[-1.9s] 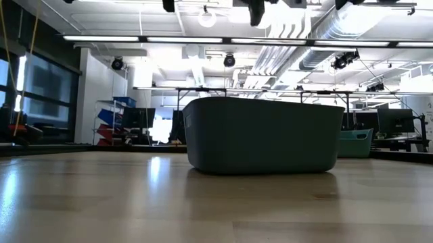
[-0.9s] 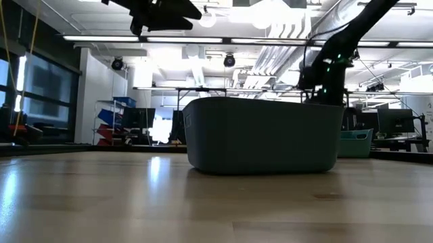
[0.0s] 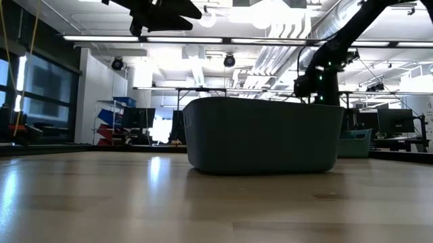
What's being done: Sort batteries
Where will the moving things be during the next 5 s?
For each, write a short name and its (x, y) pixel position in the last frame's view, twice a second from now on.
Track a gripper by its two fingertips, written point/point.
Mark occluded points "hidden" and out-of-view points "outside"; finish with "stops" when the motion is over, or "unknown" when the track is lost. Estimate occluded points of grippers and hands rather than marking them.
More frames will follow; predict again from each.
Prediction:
robot's left gripper: (193, 25)/(201, 15) outside outside outside outside outside outside outside outside outside outside
robot's right gripper: (329, 143)/(335, 142) (272, 85)/(277, 87) (256, 4)/(253, 15) outside/(268, 9) (274, 2)/(269, 13) (274, 3)/(269, 14) (274, 6)/(269, 17) (275, 6)/(269, 17) (275, 10)/(270, 21) stops

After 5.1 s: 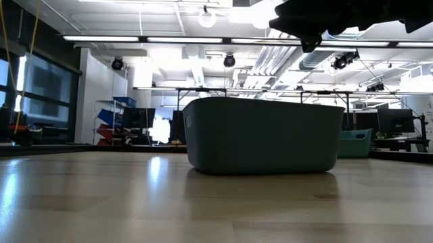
robot's left gripper: outside outside (216, 33)/(216, 31) (244, 130)/(241, 130) (251, 143)/(242, 145) (257, 104)/(248, 107) (243, 69)/(244, 69) (229, 54)/(230, 54) stops
robot's right gripper: (275, 11)/(270, 22) (278, 13)/(272, 23) outside outside outside outside (421, 62)/(415, 72) outside outside outside outside

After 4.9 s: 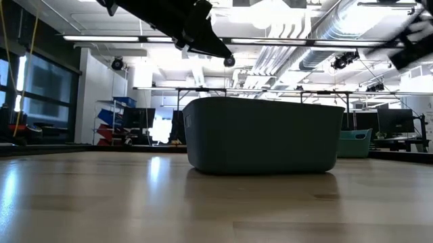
robot's right gripper: outside (355, 84)/(355, 83) (315, 80)/(316, 80) (325, 99)/(326, 99) (325, 139)/(326, 139) (323, 149)/(326, 149) (318, 117)/(326, 117) (361, 92)/(364, 98) outside outside outside

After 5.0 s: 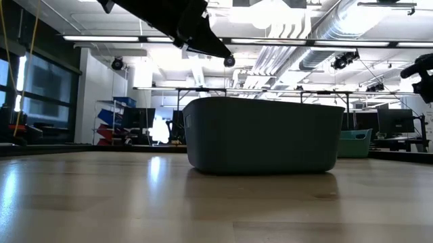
robot's left gripper: (228, 55)/(229, 55) (234, 41)/(236, 41) (224, 65)/(225, 66) (229, 58)/(231, 58) (225, 65)/(227, 65) (221, 66)/(222, 67) (199, 52)/(199, 52) (195, 55)/(196, 56) (199, 55)/(200, 55) (206, 51)/(206, 51) (211, 41)/(211, 41)
robot's right gripper: outside outside outside outside outside (301, 54)/(302, 55) (247, 132)/(247, 133) (258, 142)/(259, 144) (308, 44)/(308, 54) outside outside

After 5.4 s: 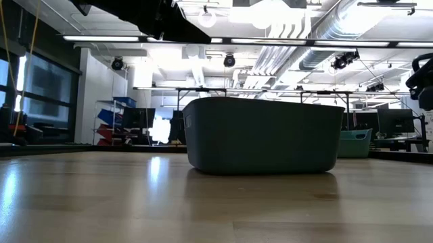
robot's left gripper: (211, 41)/(211, 41) (204, 58)/(204, 59) (196, 82)/(196, 84) (197, 82)/(197, 83) (198, 80)/(198, 81) (197, 80)/(198, 81) (198, 80)/(198, 81) (201, 76)/(201, 76) stops
robot's right gripper: outside outside (324, 97)/(325, 97) (329, 135)/(330, 135) (336, 153)/(339, 152) (328, 128)/(336, 126) (307, 71)/(314, 72) (339, 85)/(346, 94) outside outside outside

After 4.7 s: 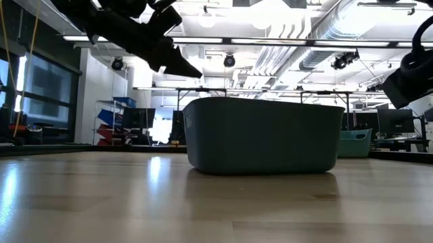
copper-tipped black battery: hidden (411, 132) (344, 82) (300, 76) hidden hidden hidden hidden hidden hidden hidden
robot's left gripper: (201, 75)/(202, 76) (201, 75)/(202, 76) (206, 68)/(206, 67) (214, 44)/(213, 43) (212, 48)/(212, 47) (212, 48)/(212, 48) (211, 54)/(210, 53) stops
robot's right gripper: outside outside (330, 64)/(330, 65) (298, 88)/(299, 88) (322, 130)/(323, 130) (329, 149)/(332, 148) (323, 125)/(329, 123) (307, 67)/(310, 70) outside outside outside

